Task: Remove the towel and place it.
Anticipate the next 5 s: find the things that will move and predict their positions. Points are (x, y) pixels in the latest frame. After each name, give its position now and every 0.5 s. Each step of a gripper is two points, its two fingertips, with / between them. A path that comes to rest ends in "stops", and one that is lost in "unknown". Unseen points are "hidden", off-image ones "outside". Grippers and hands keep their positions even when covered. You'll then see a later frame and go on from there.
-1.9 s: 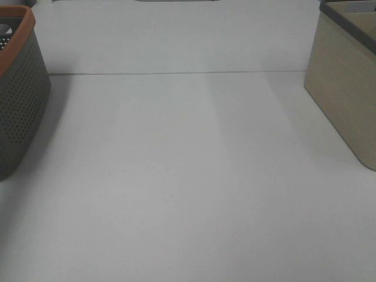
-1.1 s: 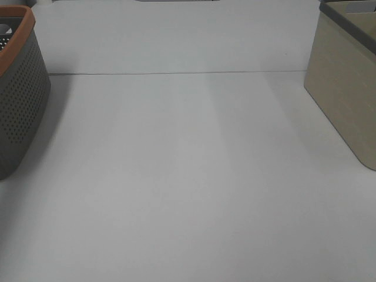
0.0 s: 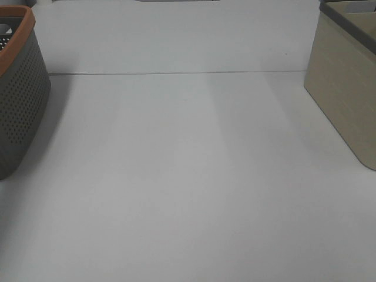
dark grey towel: hidden hidden hidden hidden hidden hidden hidden (4, 27) (80, 25) (119, 37) (101, 65)

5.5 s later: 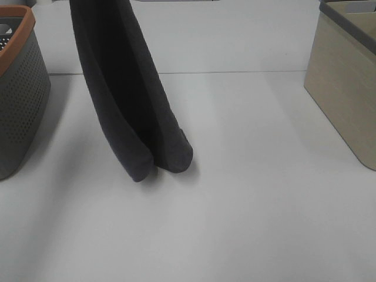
dark grey towel: (129, 85) (99, 89) (91, 87) (87, 86) (85, 87) (82, 88) (80, 89) (78, 89) (75, 90) (93, 82) (118, 73)
right gripper: outside (320, 104)/(362, 73) (218, 107)/(244, 80) (175, 114)/(189, 89) (140, 134)/(152, 107) (120, 150)/(131, 121) (110, 157)/(122, 129) (101, 162)/(116, 134) (98, 155)/(112, 143) (153, 137)/(157, 132) (218, 113)/(216, 109)

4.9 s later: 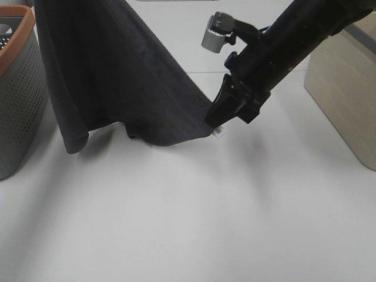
dark grey towel: (112, 73) (145, 70) (165, 65) (180, 54) (189, 37) (188, 57) (182, 103) (182, 122) (181, 136) (182, 143) (182, 145)
left gripper: outside outside outside outside outside (123, 23)/(121, 19) (111, 98)/(110, 94) (112, 142)/(111, 138) (110, 170)/(111, 163) (122, 148)/(125, 139) outside
right gripper: (208, 122)/(207, 118) (246, 86)/(244, 82) outside outside outside (264, 53)/(263, 47) (263, 103)/(263, 99) (255, 157)/(257, 153) (261, 177)/(260, 171) (275, 161)/(275, 156) outside

